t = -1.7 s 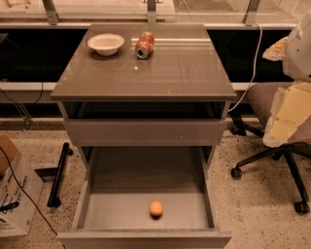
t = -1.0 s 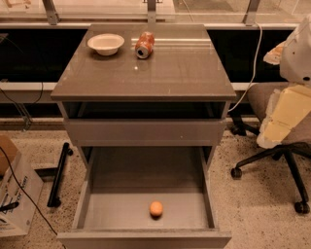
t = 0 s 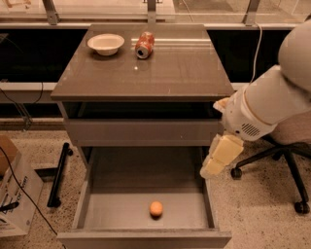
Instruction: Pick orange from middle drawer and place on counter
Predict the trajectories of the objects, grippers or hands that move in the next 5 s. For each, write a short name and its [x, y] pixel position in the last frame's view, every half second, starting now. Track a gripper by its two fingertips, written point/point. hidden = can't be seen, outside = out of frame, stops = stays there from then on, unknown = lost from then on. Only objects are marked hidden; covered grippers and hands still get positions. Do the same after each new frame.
robot gripper: [203, 176]/[214, 106] [198, 180]/[208, 114] [187, 186]/[199, 128] [177, 193]/[190, 143] [176, 203]/[188, 159] [173, 207]/[185, 165] [169, 211]/[183, 170] [163, 214]/[181, 176] [156, 219]/[176, 183] [151, 222]/[170, 188] [146, 222]/[164, 194]

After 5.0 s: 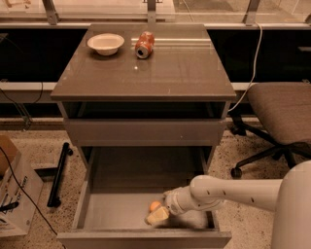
orange: [156, 209] [155, 209] [157, 202] [161, 185] [166, 160] [170, 137] [173, 114] [174, 98] [170, 85] [165, 67] [164, 61]
robot gripper: [146, 222]/[164, 194] [148, 216]/[158, 200] [152, 207]/[159, 193] [157, 191]/[162, 176] [161, 167]/[166, 150] [165, 144]/[167, 126] [169, 122]/[169, 102] [170, 106]/[169, 85] [165, 92]/[165, 71] [159, 75]/[162, 56] [157, 68]/[163, 51]

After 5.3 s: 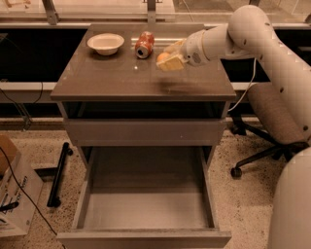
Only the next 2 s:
orange: [164, 60] [164, 61] [162, 61] [159, 61] [156, 61]
robot gripper: [157, 66]/[164, 51] [157, 66]/[165, 52] [156, 69]/[166, 51] [154, 73]/[168, 49] [152, 78]/[170, 48]

